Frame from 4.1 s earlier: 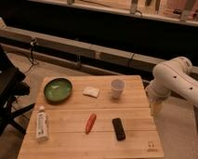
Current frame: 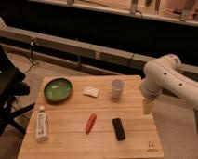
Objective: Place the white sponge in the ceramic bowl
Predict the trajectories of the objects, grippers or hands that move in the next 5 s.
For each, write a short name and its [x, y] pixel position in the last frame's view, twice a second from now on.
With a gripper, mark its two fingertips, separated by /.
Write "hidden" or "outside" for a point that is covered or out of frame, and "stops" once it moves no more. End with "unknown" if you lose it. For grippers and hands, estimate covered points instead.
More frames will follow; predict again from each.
robot's right gripper: [145, 112]/[140, 91] [143, 112]/[137, 90] [140, 111]/[134, 90] [136, 110]/[131, 89] [134, 110]/[128, 88] [131, 109]/[124, 88] [127, 108]/[120, 87] [124, 107]/[117, 87] [122, 107]/[114, 87] [120, 107]/[111, 87] [118, 107]/[109, 87]

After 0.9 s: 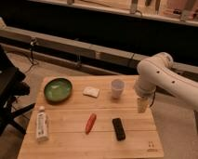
robot's right gripper: [140, 111]/[134, 90] [137, 110]/[131, 89] [134, 110]/[129, 89] [131, 109]/[125, 88] [128, 108]/[122, 88] [125, 107]/[118, 87] [123, 107]/[115, 87] [120, 107]/[111, 87] [118, 107]/[109, 87] [116, 107]/[107, 88] [113, 107]/[103, 88]

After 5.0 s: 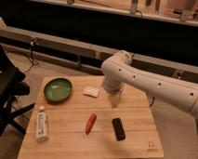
robot's right gripper: [113, 107]/[103, 88] [111, 106]/[99, 88] [109, 106]/[97, 89] [108, 106]/[95, 89] [107, 106]/[93, 89] [105, 105]/[92, 89] [105, 105]/[91, 89] [103, 105]/[89, 90] [101, 105]/[87, 90] [100, 105]/[86, 90] [99, 105]/[85, 91]

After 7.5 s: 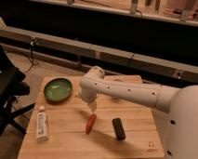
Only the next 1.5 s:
robot's right gripper: [92, 111]/[76, 98] [90, 112]/[74, 100] [88, 113]/[71, 101] [90, 107]/[74, 95]

